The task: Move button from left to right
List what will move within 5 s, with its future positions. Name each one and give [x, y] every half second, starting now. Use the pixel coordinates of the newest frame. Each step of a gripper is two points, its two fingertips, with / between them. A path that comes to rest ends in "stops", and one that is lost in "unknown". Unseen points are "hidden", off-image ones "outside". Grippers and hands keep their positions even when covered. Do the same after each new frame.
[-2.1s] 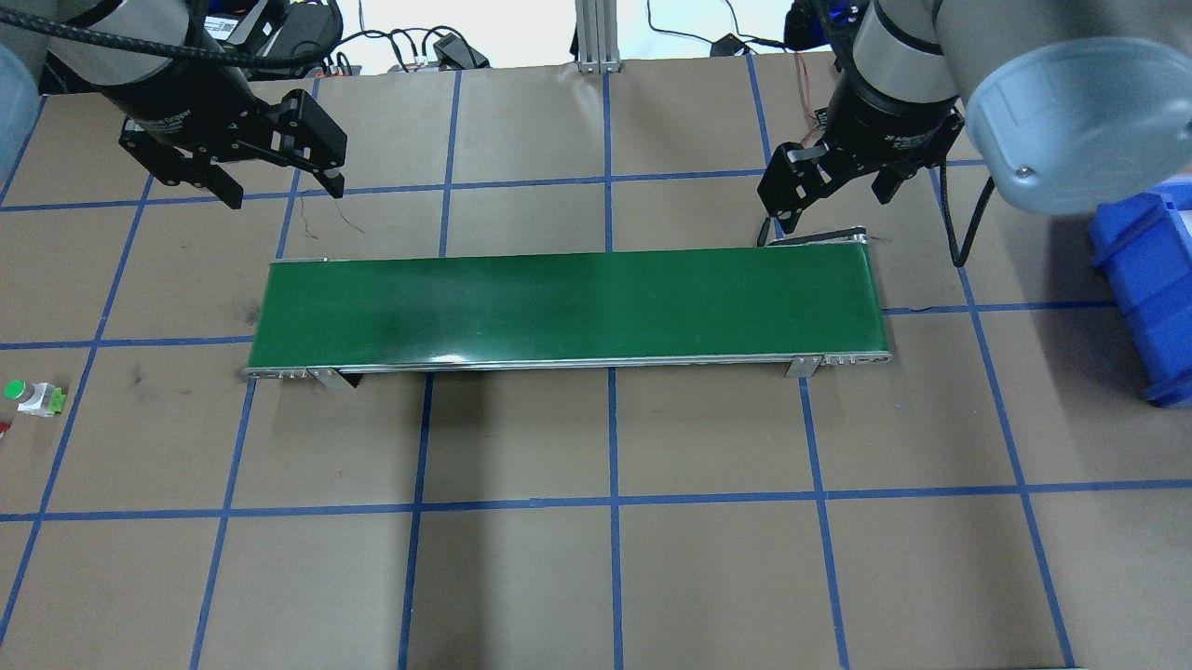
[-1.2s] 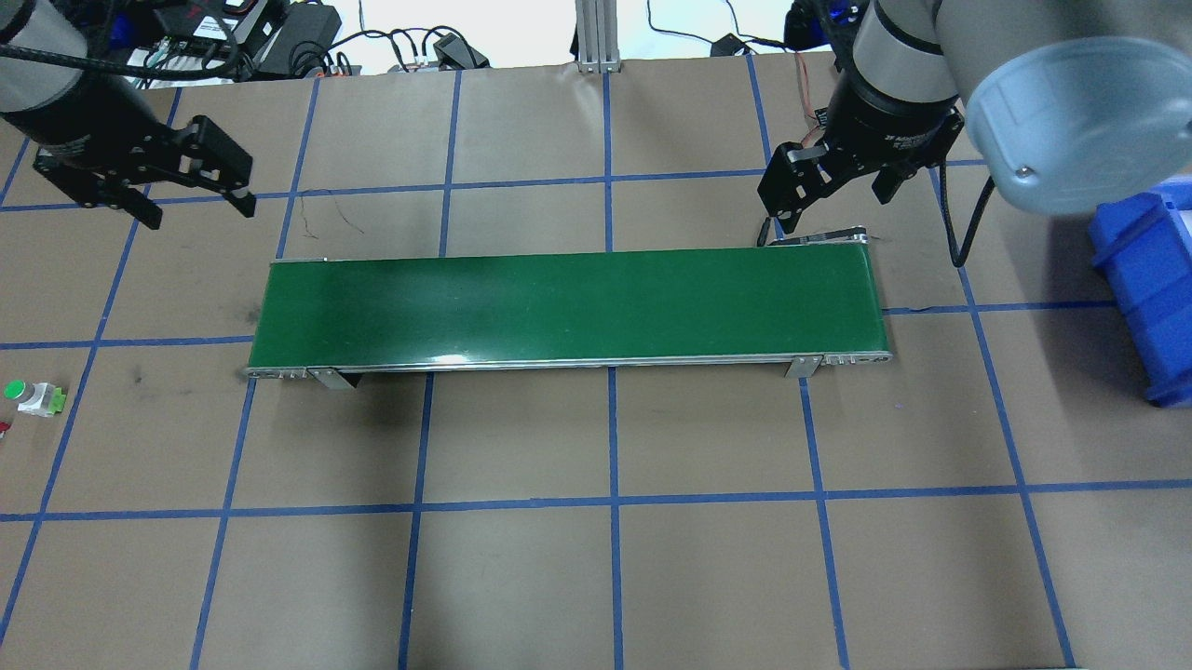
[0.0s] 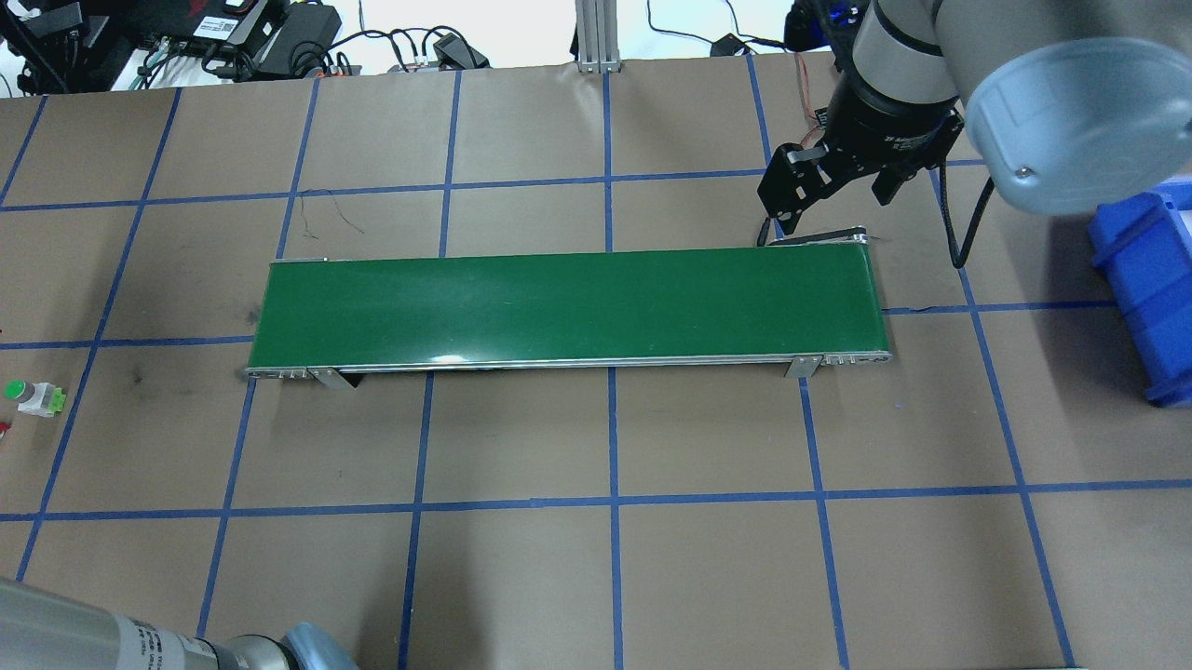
green-capped push button: [35, 396] [35, 396] [35, 396] [35, 396] [35, 396] [35, 397] [30, 396] [17, 380] [31, 329] [119, 272] [205, 261]
robot's left gripper: outside outside/[5, 353] outside/[41, 368] [1, 384]/[64, 382] outside/[58, 395] [9, 407]/[46, 404] [29, 406]/[29, 406] [6, 395]/[6, 395] [6, 340]/[6, 340] [117, 275]/[117, 275] [216, 272]/[216, 272]
robot's right gripper: [786, 224]/[876, 199] [786, 224]/[876, 199] [786, 226]/[876, 200] [787, 222]/[877, 196] [782, 219]/[872, 194] [783, 222]/[873, 197] [782, 221]/[872, 196] [782, 220]/[871, 195] [782, 215]/[871, 189] [784, 199]/[873, 173] [784, 199]/[873, 173]

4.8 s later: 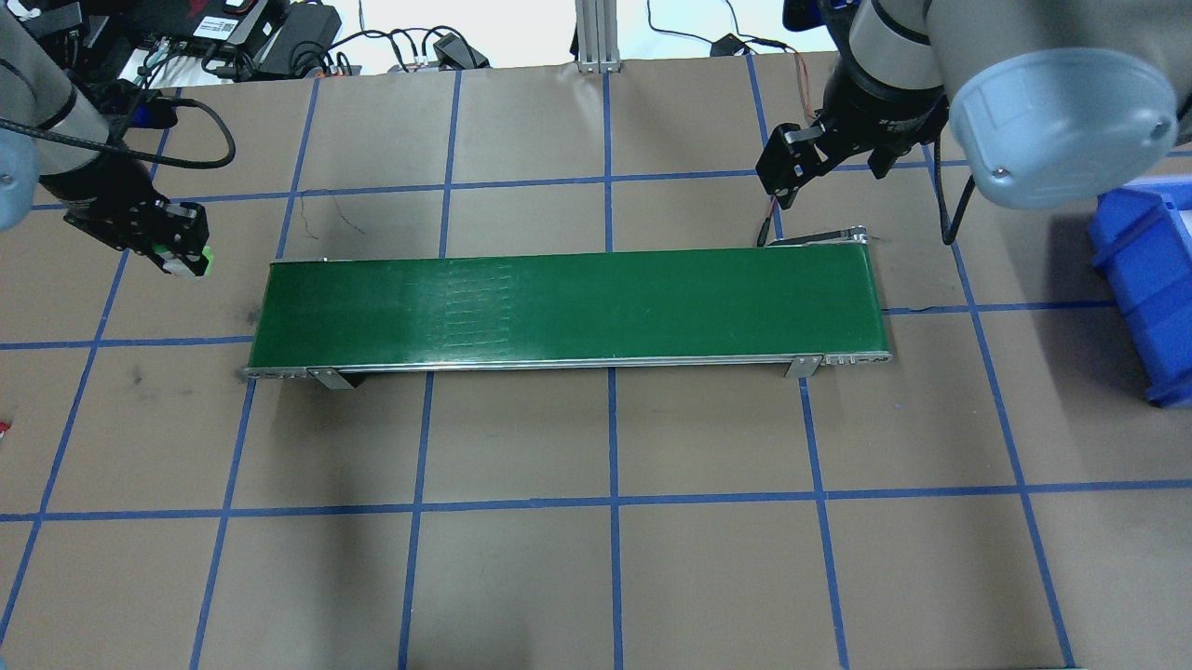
green-capped push button: [184, 257] [230, 266] [256, 278] [269, 285] [289, 288] [320, 289] [370, 287] [425, 285] [471, 283] [522, 282] [575, 280]
robot's left gripper: [185, 267]/[185, 267] [230, 277]/[230, 277] [253, 288]/[253, 288] [265, 294]/[265, 294] [249, 293]/[291, 294] [256, 287]/[321, 287] [273, 287]/[353, 282] [245, 262]/[334, 256] [239, 252]/[329, 245] stops
robot's right gripper: [784, 199]/[872, 172] [789, 200]/[877, 172] [800, 205]/[889, 175] [802, 208]/[891, 178] [818, 206]/[909, 173] [819, 208]/[909, 174] [818, 210]/[908, 176] [801, 211]/[889, 180] [740, 197]/[823, 178] [679, 209]/[758, 202] [633, 228]/[709, 237]

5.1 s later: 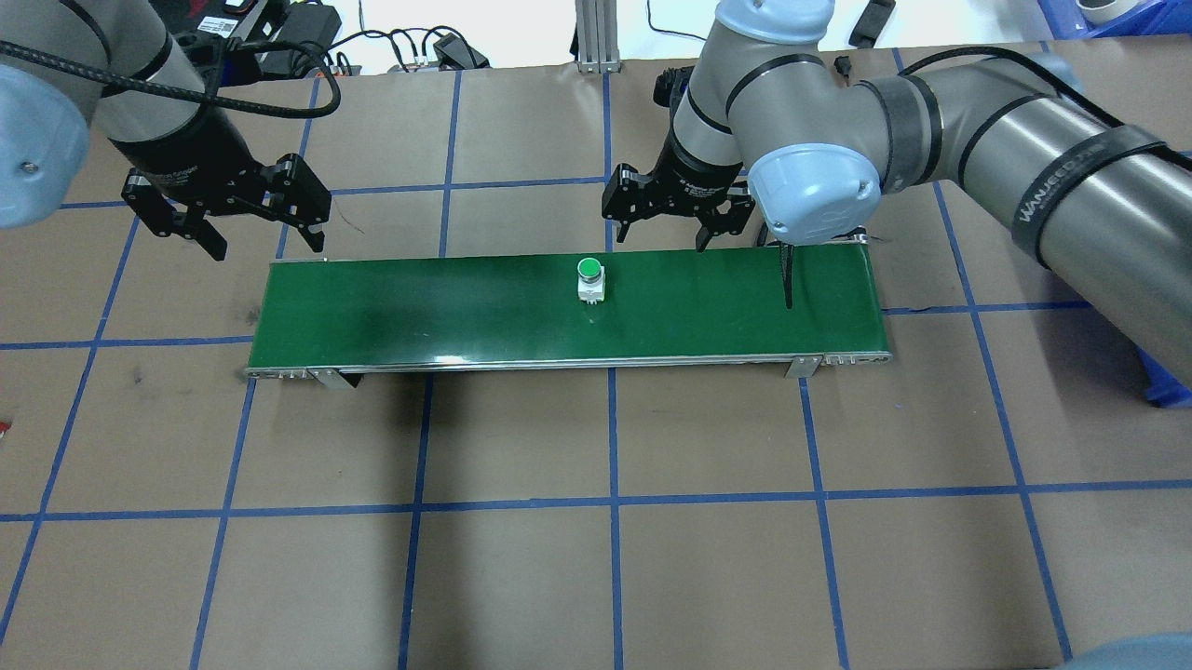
green-capped push button: [590, 279] [644, 277] [689, 273] [713, 258] [829, 202] [1093, 176] hidden hidden hidden hidden hidden
robot's left gripper: [225, 252]/[316, 246] [216, 254]/[307, 245] [216, 253]/[307, 245] [215, 253]/[307, 245] [216, 253]/[307, 245] [215, 254]/[306, 245] [212, 253]/[303, 244] [207, 253]/[299, 244] [204, 252]/[295, 243] stops
robot's right gripper: [622, 233]/[696, 244] [620, 251]/[684, 261] [681, 280]/[681, 280] [704, 271]/[704, 271] [812, 209]/[812, 209] [1074, 177]/[1074, 177] outside outside outside outside outside

